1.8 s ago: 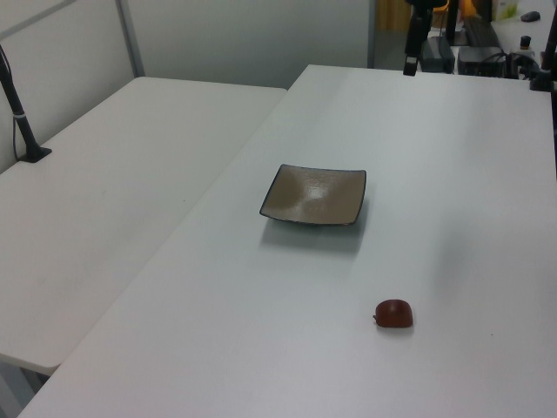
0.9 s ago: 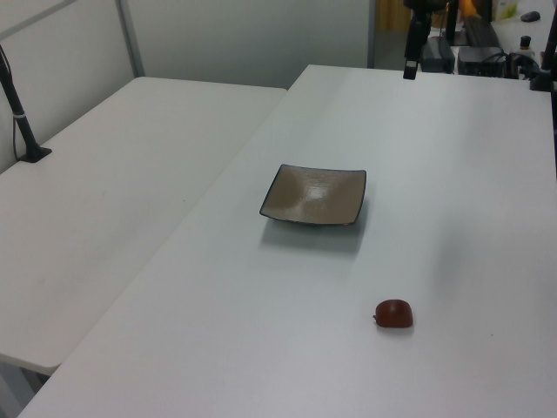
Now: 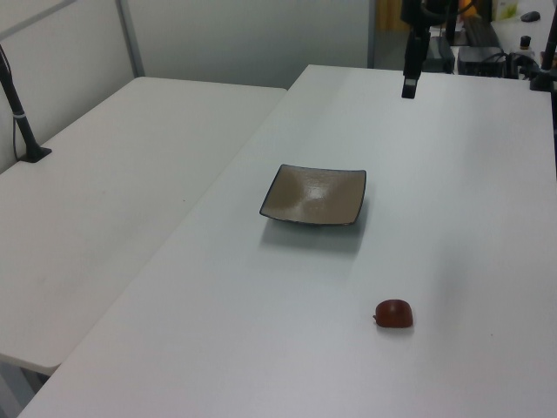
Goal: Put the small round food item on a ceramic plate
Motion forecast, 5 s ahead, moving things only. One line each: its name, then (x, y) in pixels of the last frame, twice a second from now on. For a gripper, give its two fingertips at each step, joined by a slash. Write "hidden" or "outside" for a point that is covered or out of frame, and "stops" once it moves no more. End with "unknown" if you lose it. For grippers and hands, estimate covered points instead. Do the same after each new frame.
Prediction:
small dark red round fruit: (393, 313) (393, 313) (393, 313) (393, 313) (393, 313) (393, 313) (393, 313) (394, 311) (388, 299) (376, 243) (379, 168)
gripper: (413, 81)/(409, 98) (425, 109)/(422, 130) (433, 168)/(434, 196) (417, 212)/(417, 241) (404, 246)/(400, 275) (401, 276)/(396, 308) (399, 289)/(396, 323) (400, 305)/(399, 325) (397, 306)/(396, 319) (380, 248)/(378, 260) (384, 168)/(384, 177)

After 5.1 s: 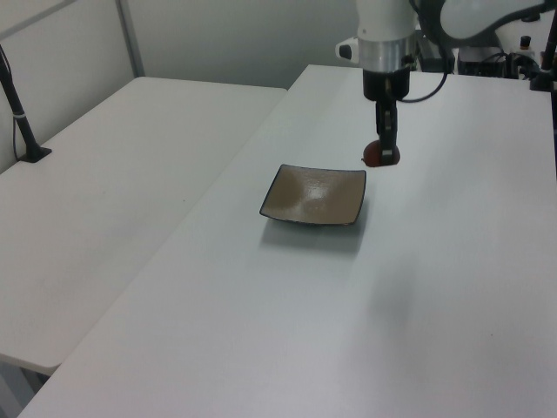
small dark red round fruit: (381, 153) (367, 139) (344, 145) (323, 165) (313, 184) (309, 198) stops
gripper: (386, 158)/(387, 166) (377, 138)/(378, 145) (344, 144)/(344, 152) (329, 166)/(328, 175) (318, 186)/(317, 195) (315, 197)/(314, 207) (313, 183)/(311, 206) (333, 141)/(331, 163) (399, 77)/(394, 94) (434, 48)/(427, 63) (429, 59)/(423, 72)

